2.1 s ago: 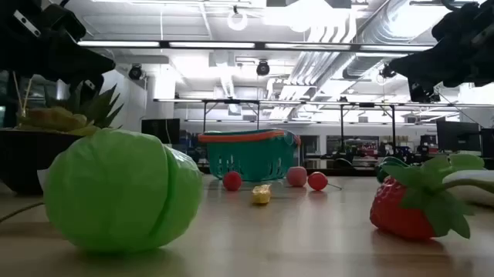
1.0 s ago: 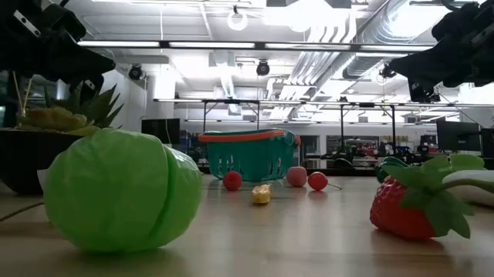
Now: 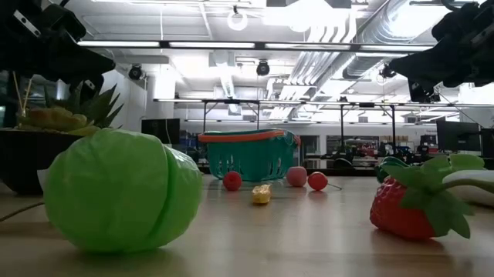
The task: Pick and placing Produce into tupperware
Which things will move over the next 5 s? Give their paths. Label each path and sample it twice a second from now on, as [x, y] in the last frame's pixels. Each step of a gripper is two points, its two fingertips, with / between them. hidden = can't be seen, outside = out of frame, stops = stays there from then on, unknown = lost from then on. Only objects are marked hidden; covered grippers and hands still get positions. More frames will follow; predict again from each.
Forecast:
robot's left gripper: [111, 46]/[111, 46] [111, 46]/[111, 46] [111, 46]/[111, 46] [111, 46]/[111, 46] [121, 52]/[121, 52] [121, 53]/[121, 52] [118, 51]/[118, 50] [112, 48]/[112, 47] stops
robot's right gripper: [390, 67]/[390, 67] [390, 67]/[390, 67] [390, 66]/[390, 66] [380, 54]/[380, 54] [392, 2]/[392, 2] [377, 16]/[378, 17] [396, 49]/[407, 62] [445, 125]/[457, 133] [447, 145]/[457, 153] [427, 146]/[439, 154] [426, 147]/[436, 154]

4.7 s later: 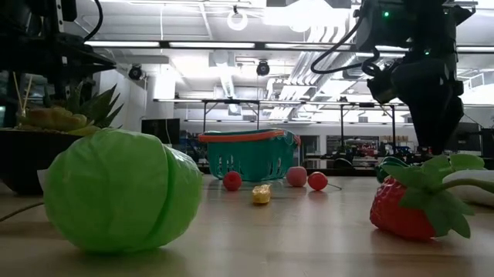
light green toy grapes: [455, 172] [455, 172] [455, 172] [455, 172] [455, 172] [455, 172] [455, 172] [423, 137] [344, 69] [294, 60] [259, 70]
robot's right gripper: [423, 147]/[436, 154] [428, 147]/[437, 155] [439, 161]/[449, 169] [448, 187]/[454, 189] [447, 189]/[453, 190] [450, 189]/[454, 190] [454, 188]/[457, 190] [428, 152]/[430, 159] [334, 65]/[338, 83] [266, 43]/[276, 60] [246, 73]/[256, 85]

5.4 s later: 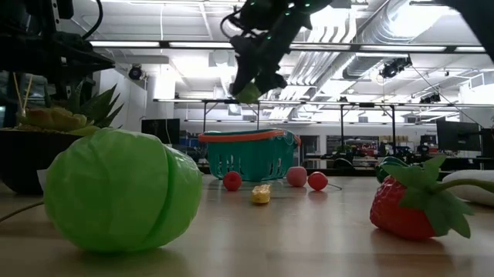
light green toy grapes: [248, 92] [249, 119] [251, 131] [253, 139] [250, 150] [249, 155] [249, 163] stops
robot's right gripper: [235, 94]/[246, 102] [239, 125]/[250, 129] [242, 141]/[253, 144] [244, 141]/[255, 144] [244, 152]/[256, 154] [242, 157]/[254, 160] [241, 157]/[255, 160] [240, 115]/[252, 120] [269, 84]/[280, 91] [347, 94]/[361, 105] [370, 119]/[376, 126]

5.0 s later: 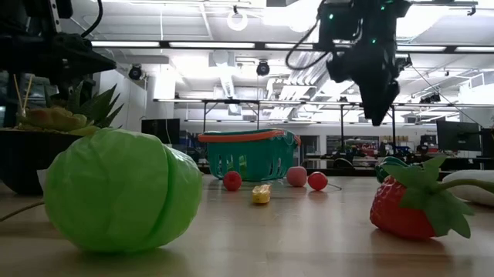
dark green toy vegetable: [394, 172] [394, 172] [394, 172] [394, 172] [394, 172] [394, 172] [394, 172] [394, 172] [394, 172] [384, 161] [335, 111]
robot's right gripper: [370, 119]/[376, 126] [391, 147]/[391, 150] [383, 150]/[382, 153] [384, 150]/[383, 153] [387, 149]/[384, 154] [394, 162]/[391, 163] [388, 172]/[387, 173] [392, 182]/[391, 180] [391, 181]/[390, 180] [391, 181]/[391, 181] [378, 168]/[382, 173]

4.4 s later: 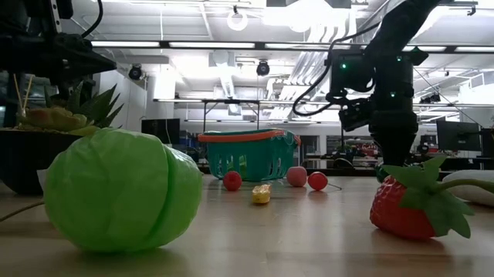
dark green toy vegetable: [394, 172] [345, 121] [296, 70] [263, 49] [254, 72] [253, 91] [255, 115] [257, 140] [258, 148] [259, 159] [259, 162]
robot's left gripper: [113, 48]/[113, 48] [113, 48]/[113, 47] [111, 46]/[111, 46] [110, 46]/[110, 46] [110, 46]/[110, 46] [110, 46]/[110, 45] [110, 46]/[110, 45] [110, 46]/[110, 45] [110, 46]/[110, 45] [110, 46]/[110, 45] [120, 28]/[120, 28]
robot's right gripper: [391, 181]/[391, 180] [390, 177]/[392, 180] [308, 93]/[315, 109] [243, 28]/[250, 47] [243, 67]/[252, 79] [244, 92]/[253, 98] [247, 123]/[257, 127] [253, 142]/[264, 144] [252, 143]/[263, 145] [250, 142]/[263, 145] [233, 120]/[247, 126]

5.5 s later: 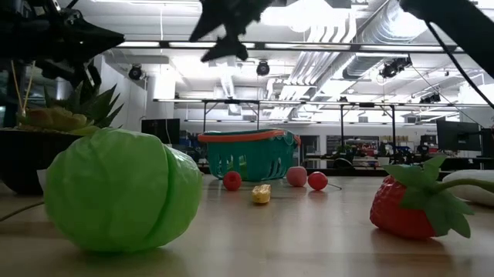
robot's left gripper: [122, 20]/[122, 19] [123, 25]/[123, 25] [120, 27]/[120, 26] [119, 16]/[119, 16] outside outside outside outside outside outside outside
robot's right gripper: [191, 41]/[202, 59] [234, 45]/[239, 61] [252, 46]/[256, 60] [271, 20]/[276, 33] outside [331, 3]/[340, 23] [344, 29]/[347, 58] [366, 17]/[365, 50] [372, 21]/[370, 54] [373, 25]/[370, 56] [368, 30]/[367, 59]

